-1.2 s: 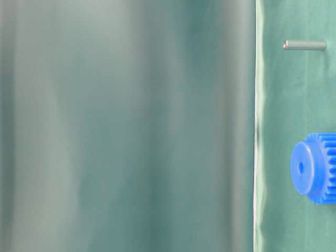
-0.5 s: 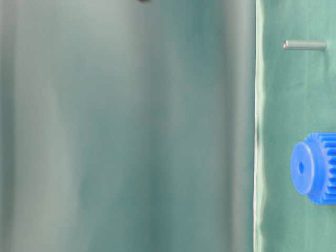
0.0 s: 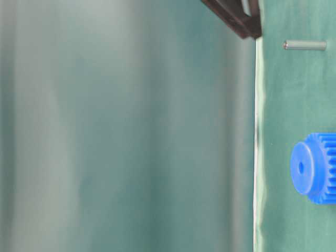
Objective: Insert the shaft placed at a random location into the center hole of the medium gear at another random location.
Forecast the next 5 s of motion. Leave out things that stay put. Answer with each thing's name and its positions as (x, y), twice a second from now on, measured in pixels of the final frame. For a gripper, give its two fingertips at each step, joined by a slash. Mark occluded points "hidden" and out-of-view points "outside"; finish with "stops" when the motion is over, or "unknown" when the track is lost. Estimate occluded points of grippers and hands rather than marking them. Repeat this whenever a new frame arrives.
metal shaft: (305, 45) (305, 45) (301, 45) (281, 45) (261, 45) (249, 67) (252, 135) (255, 172) (258, 172) (266, 170) (277, 168)
black robot gripper: (246, 37)/(258, 37) (269, 44)/(274, 40) (284, 49)/(283, 43) (264, 49)/(263, 42) (244, 49)/(243, 42) (231, 72)/(231, 63) (233, 141)/(233, 132) (235, 177)/(235, 168) (239, 178)/(238, 168) (247, 176)/(247, 167) (259, 176)/(258, 166)

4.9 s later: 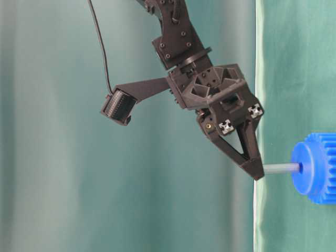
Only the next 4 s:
metal shaft: (278, 169) (275, 167) (265, 168) (280, 169) (292, 168) (304, 168) (314, 167) stops
black robot gripper: (259, 176)/(259, 166) (257, 174)/(256, 164) (246, 175)/(245, 165) (260, 176)/(260, 166) (273, 175)/(273, 165) (287, 174)/(286, 164) (297, 173)/(296, 163) (296, 177)/(291, 160) (252, 179)/(247, 159)

